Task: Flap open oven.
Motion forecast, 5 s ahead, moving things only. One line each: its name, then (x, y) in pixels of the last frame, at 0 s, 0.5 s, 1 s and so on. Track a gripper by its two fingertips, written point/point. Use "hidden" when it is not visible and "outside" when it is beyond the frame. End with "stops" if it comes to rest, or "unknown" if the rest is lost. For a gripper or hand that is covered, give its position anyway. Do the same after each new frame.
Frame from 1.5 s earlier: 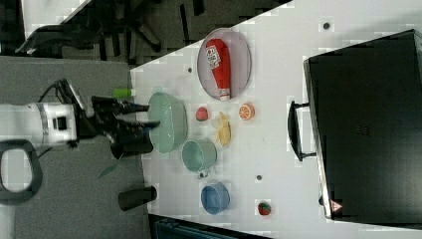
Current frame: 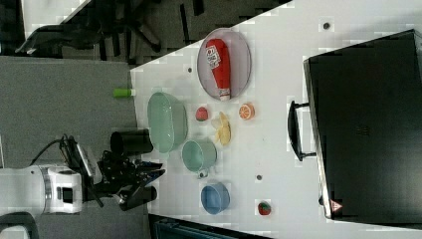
oven door with black handle: (309, 131) (309, 131) (309, 131) (309, 131) (309, 131) (309, 131) (305, 130) (299, 130) stops
black two-finger gripper: (165, 172)/(162, 165) (201, 165)/(195, 160) (256, 147)/(249, 144) (282, 141)/(275, 140) (298, 139)/(292, 140) (314, 137)/(308, 139) (306, 134)/(300, 136) (293, 131)/(288, 132) (285, 131)/(281, 131) (278, 132)/(274, 131) (271, 133)/(267, 131)

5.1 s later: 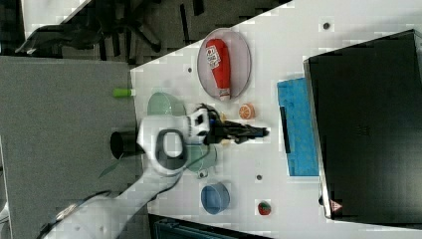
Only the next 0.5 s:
black two-finger gripper: (270, 133)/(266, 131) (220, 124)/(218, 119)

